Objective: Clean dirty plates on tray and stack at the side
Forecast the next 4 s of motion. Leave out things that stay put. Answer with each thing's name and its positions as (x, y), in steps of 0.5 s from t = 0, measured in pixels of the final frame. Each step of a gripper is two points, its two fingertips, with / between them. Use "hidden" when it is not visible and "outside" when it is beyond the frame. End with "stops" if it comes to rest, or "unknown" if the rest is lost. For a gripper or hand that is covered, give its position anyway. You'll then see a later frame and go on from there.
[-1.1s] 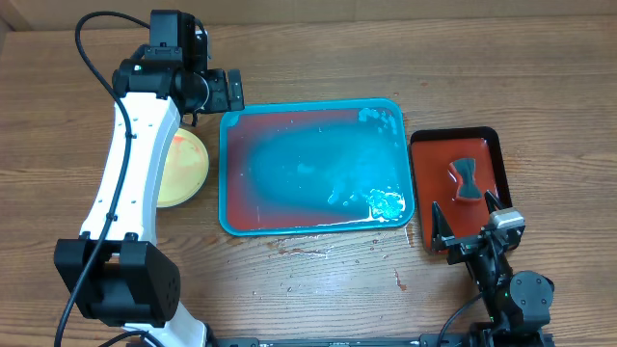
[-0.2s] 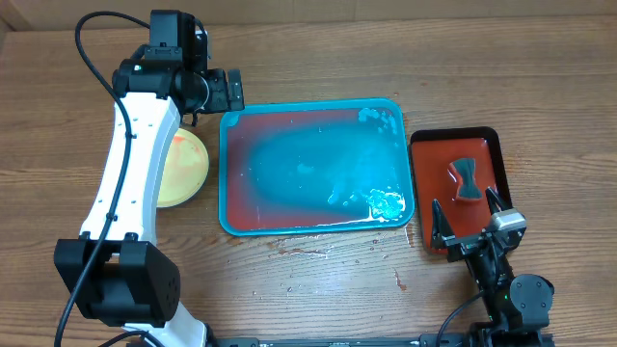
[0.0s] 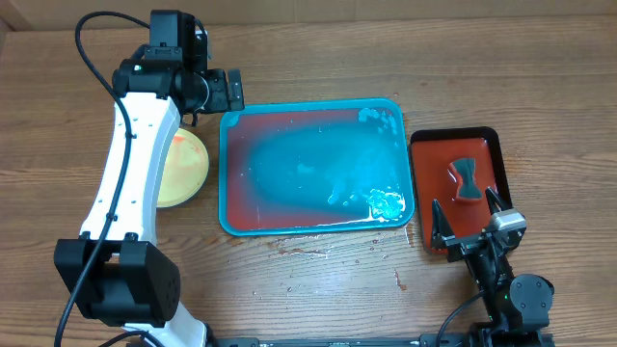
robot's left gripper: (189, 101)/(237, 94) (186, 102)/(234, 94) (145, 94)/(198, 81) (87, 183)/(146, 159) (126, 183)/(181, 169) (146, 201)/(202, 197) (153, 206)/(207, 204) stops

